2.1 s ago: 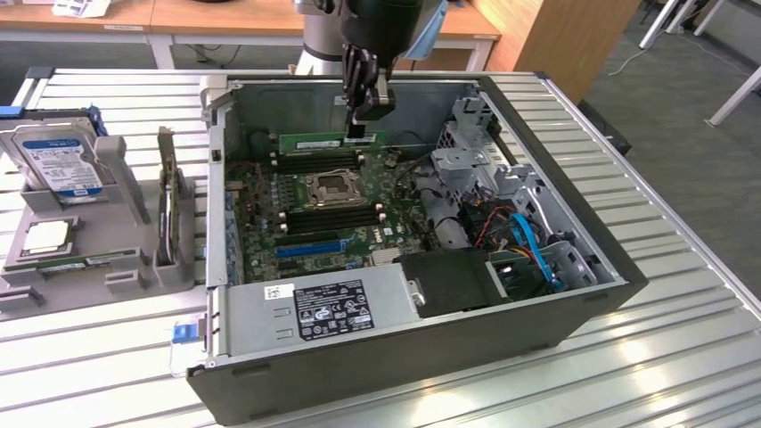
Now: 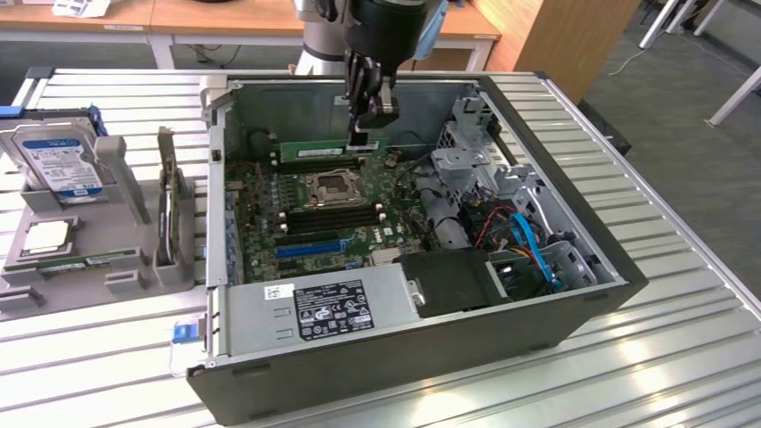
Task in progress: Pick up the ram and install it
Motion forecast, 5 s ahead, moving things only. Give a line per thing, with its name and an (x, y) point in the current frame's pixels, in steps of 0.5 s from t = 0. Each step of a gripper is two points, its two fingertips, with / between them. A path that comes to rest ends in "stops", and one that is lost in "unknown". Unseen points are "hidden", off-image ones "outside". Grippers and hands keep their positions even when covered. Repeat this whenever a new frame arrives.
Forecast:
green RAM stick: (334, 149) (334, 152) (334, 155) (334, 158) (334, 160) (333, 163) (332, 165) (332, 169) (332, 172) stops
black robot gripper: (359, 145)/(358, 140) (359, 149)/(357, 144) (358, 153)/(357, 148) (358, 155)/(356, 151) (357, 158)/(356, 153) (357, 160)/(356, 155) (356, 163)/(355, 158) (356, 167)/(354, 162) (356, 170)/(354, 165) stops

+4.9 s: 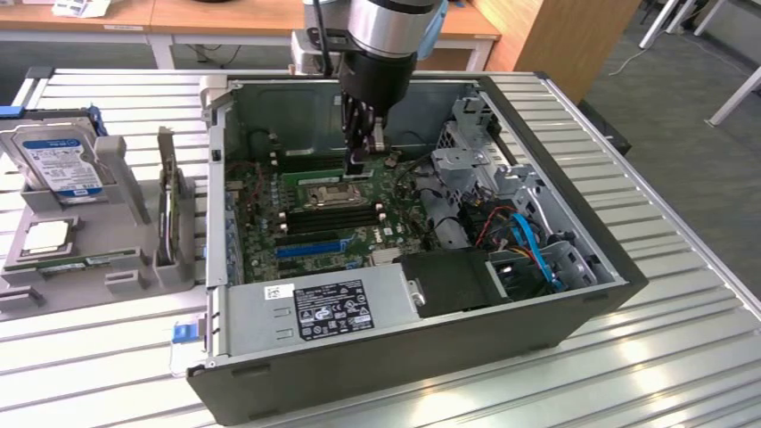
green RAM stick: (331, 177) (330, 179) (329, 180) (329, 182) (330, 185) (330, 187) (330, 190) (331, 193) stops
black robot gripper: (354, 175)/(353, 170) (354, 176)/(352, 172) (353, 178)/(352, 173) (353, 180)/(352, 175) (353, 182)/(351, 177) (352, 185)/(351, 180) (351, 188)/(350, 183) (351, 190)/(350, 185) stops

